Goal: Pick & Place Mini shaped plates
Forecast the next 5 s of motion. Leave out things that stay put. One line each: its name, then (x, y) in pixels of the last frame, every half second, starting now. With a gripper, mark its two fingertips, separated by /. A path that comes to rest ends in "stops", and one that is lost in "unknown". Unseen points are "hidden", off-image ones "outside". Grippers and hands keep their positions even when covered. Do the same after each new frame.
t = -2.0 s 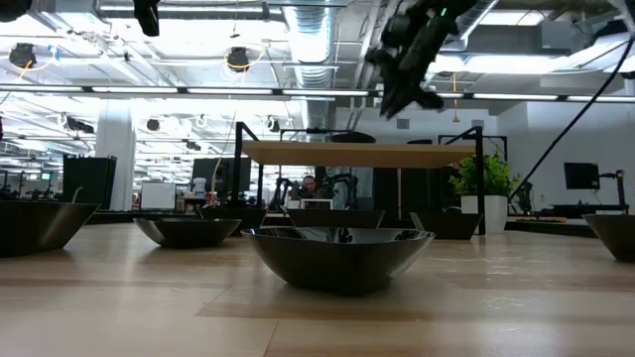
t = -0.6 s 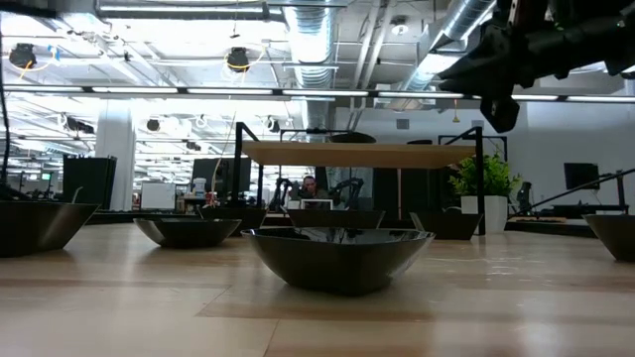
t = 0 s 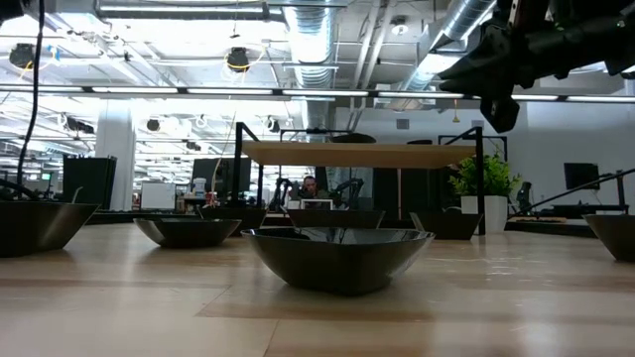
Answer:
robot's left gripper: outside outside outside outside outside outside outside outside outside outside (197, 26)/(197, 26)

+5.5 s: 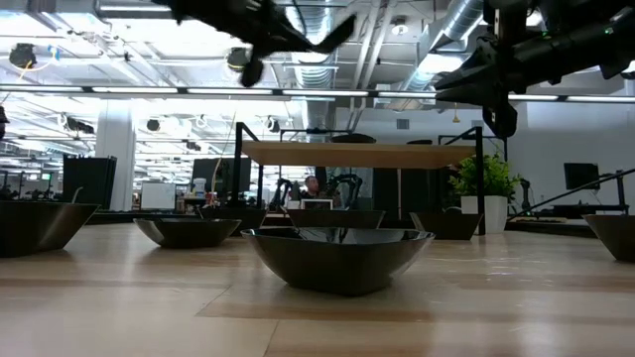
small black square plate: (336, 36) (353, 64) (347, 76) (342, 65) (337, 59) (337, 58) (337, 59) (340, 61) (343, 67) stops
robot's left gripper: (315, 50)/(315, 50) (336, 69)/(336, 69) (332, 74)/(332, 74) (328, 66)/(329, 66) (321, 50)/(321, 50) (322, 50)/(322, 50) (322, 50)/(322, 50) (325, 55)/(325, 55) (328, 60)/(328, 60) stops
robot's right gripper: (435, 85)/(436, 93) (430, 59)/(430, 67) (396, 24)/(398, 28) (367, 36)/(370, 36) (356, 38)/(359, 37) (349, 30)/(352, 30) (344, 32)/(347, 33) (341, 34)/(344, 34) (346, 41)/(348, 41) (343, 56)/(346, 55) (345, 50)/(347, 49)

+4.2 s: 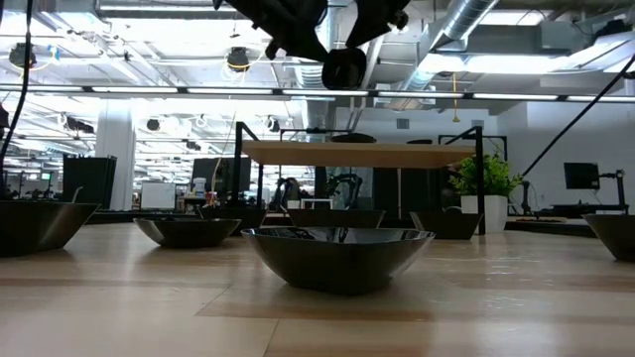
small black square plate: (344, 69) (344, 69) (345, 68) (345, 67) (345, 65) (351, 86) (349, 111) (349, 122) (351, 129) (348, 137) (347, 138)
robot's left gripper: (329, 59)/(329, 59) (329, 58)/(329, 58) (329, 58)/(329, 58) (330, 57)/(330, 57) (331, 56)/(334, 54) (291, 20)/(298, 12) (263, 15)/(267, 3) (245, 6)/outside stops
robot's right gripper: (346, 45)/(349, 45) (345, 52)/(347, 51) (346, 50)/(348, 49) (347, 50)/(347, 50) (348, 51)/(348, 51) (359, 68)/(359, 68) (354, 109)/(354, 109) (360, 117)/(360, 117) (360, 120)/(360, 120) (360, 130)/(360, 130) (356, 128)/(356, 128)

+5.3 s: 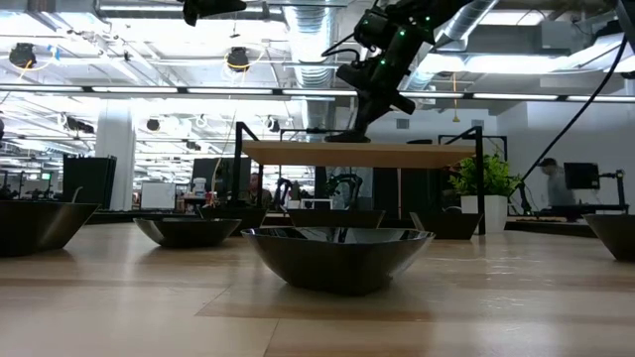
robot's left gripper: (246, 7)/outside (246, 7)/outside (247, 7)/outside (247, 2)/outside outside (186, 108)/(199, 83) (148, 162)/(172, 148) (140, 184)/(166, 172) (143, 187)/(171, 174) (146, 223)/(174, 216) (162, 230)/(187, 224)
robot's right gripper: (355, 128)/(355, 129) (354, 123)/(359, 125) (393, 92)/(398, 95) (449, 11)/(451, 17) (446, 47)/(446, 59) (444, 48)/(442, 61) (445, 46)/(443, 58) (464, 42)/(460, 53) (466, 69)/(465, 78) stops

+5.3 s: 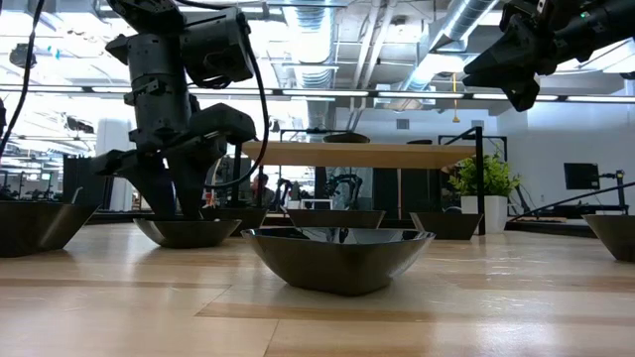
small black rounded plate: (188, 232) (193, 231) (198, 229) (224, 169) (297, 73) (332, 54) (349, 53) (348, 43) (346, 41) stops
robot's left gripper: (171, 229)/(190, 224) (173, 235)/(191, 230) (180, 233)/(189, 230) (203, 180)/(203, 180) (284, 63)/(285, 62) (335, 46)/(335, 46) (329, 49)/(329, 49) (327, 40)/(328, 40) (324, 36)/(324, 36) stops
robot's right gripper: (466, 69)/(465, 79) (466, 69)/(465, 78) (466, 69)/(465, 78) (466, 68)/(465, 78) outside/(453, 10) outside (394, 18)/(397, 23) (380, 27)/(385, 32) (376, 25)/(382, 29) (368, 27)/(382, 34) (365, 33)/(373, 35)

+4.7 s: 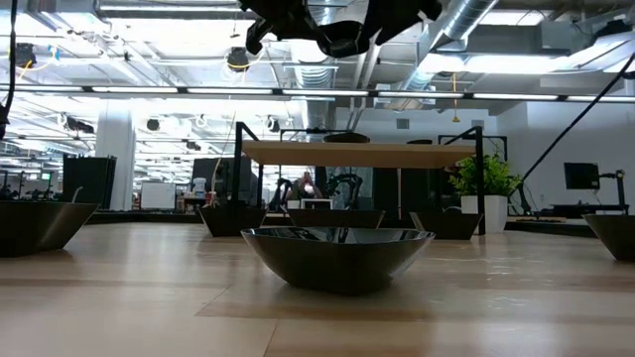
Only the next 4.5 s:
small black rounded plate: (343, 39) (344, 41) (344, 40) (346, 39) (348, 40) (353, 48) (351, 61) (343, 84) (345, 110) (343, 121)
robot's left gripper: (322, 36)/(322, 36) (322, 36)/(322, 36) (322, 35)/(323, 35) (323, 33)/(324, 33) (324, 33)/(324, 32) (316, 30)/(325, 22) (259, 15)/(271, 7) (224, 10)/outside (225, 2)/outside (222, 9)/(230, 1)
robot's right gripper: (363, 39)/(376, 42) (368, 35)/(376, 36) (367, 33)/(375, 35) (366, 36)/(373, 38) (369, 37)/(370, 37) (370, 37)/(370, 37) (377, 57)/(377, 57) (357, 92)/(357, 92) (368, 105)/(368, 105) (363, 116)/(363, 116)

